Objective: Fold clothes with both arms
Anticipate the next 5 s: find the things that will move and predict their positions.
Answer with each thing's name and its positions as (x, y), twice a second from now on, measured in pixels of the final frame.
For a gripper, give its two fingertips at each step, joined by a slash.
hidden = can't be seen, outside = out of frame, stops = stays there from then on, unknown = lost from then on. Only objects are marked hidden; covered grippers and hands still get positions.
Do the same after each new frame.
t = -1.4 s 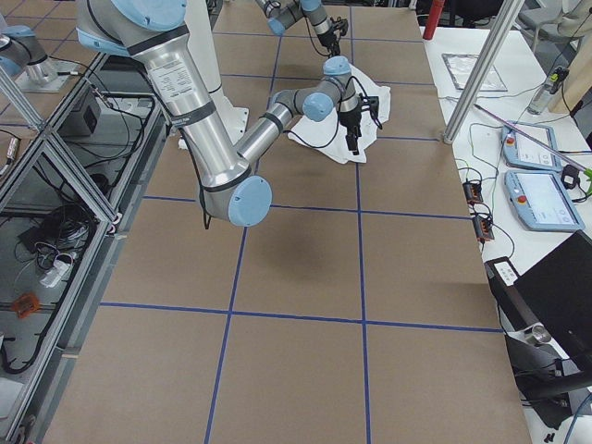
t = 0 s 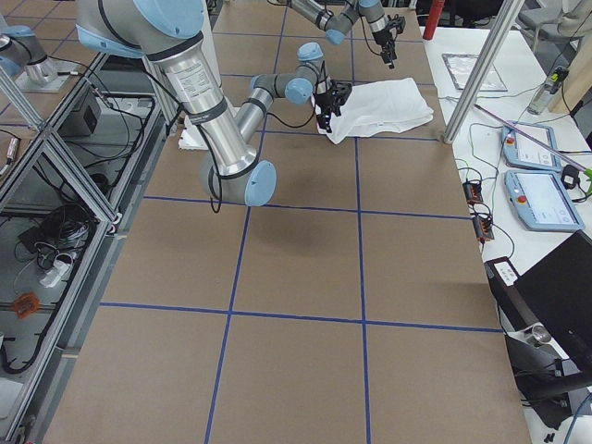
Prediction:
robot's left gripper: (395, 62)/(392, 70) (385, 53)/(381, 63) (381, 56)/(378, 65) (380, 56)/(377, 66) (380, 56)/(377, 66) (379, 58)/(376, 67) (347, 77)/(346, 84) (316, 95)/(319, 100) (315, 98)/(317, 101) stops
robot's right gripper: (339, 117)/(330, 133) (333, 116)/(322, 129) (329, 121)/(318, 131) (326, 125)/(316, 134) (324, 126)/(319, 130) (329, 127)/(328, 128) (332, 128)/(331, 128) (332, 126)/(331, 127) (332, 127)/(331, 128) (331, 128)/(330, 129) (324, 131)/(324, 131)

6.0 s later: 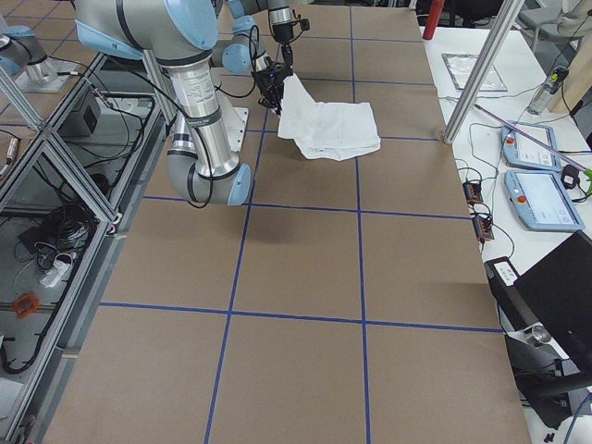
white cloth garment: (328, 124) (338, 126) (345, 126) (353, 125) (356, 125) stops
robot's left gripper: (291, 76)/(291, 76) (311, 76)/(311, 76) (346, 78)/(346, 78) (371, 85)/(371, 86) (380, 93)/(380, 95) (376, 88)/(378, 97) (368, 100)/(369, 112) (388, 95)/(391, 108) (399, 87)/(402, 99) (380, 60)/(378, 72) (367, 14)/(360, 25)
robot's right gripper: (280, 114)/(279, 115) (308, 111)/(308, 112) (342, 117)/(341, 118) (363, 121)/(362, 122) (374, 123)/(372, 127) (378, 113)/(372, 126) (377, 116)/(371, 130) (376, 119)/(371, 133) (375, 123)/(371, 137) (378, 132)/(376, 147) (388, 178)/(394, 198)

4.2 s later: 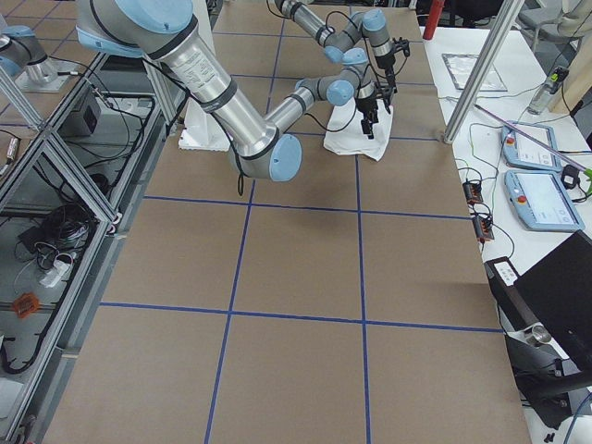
robot's left gripper: (393, 82)/(394, 94) (374, 43)/(369, 55) (360, 2)/(354, 13) outside outside outside stops
robot's right gripper: (376, 124)/(371, 138) (381, 143)/(381, 160) (386, 208)/(394, 230) (350, 286)/(360, 317) (332, 299)/(340, 334) (322, 305)/(329, 340) stops

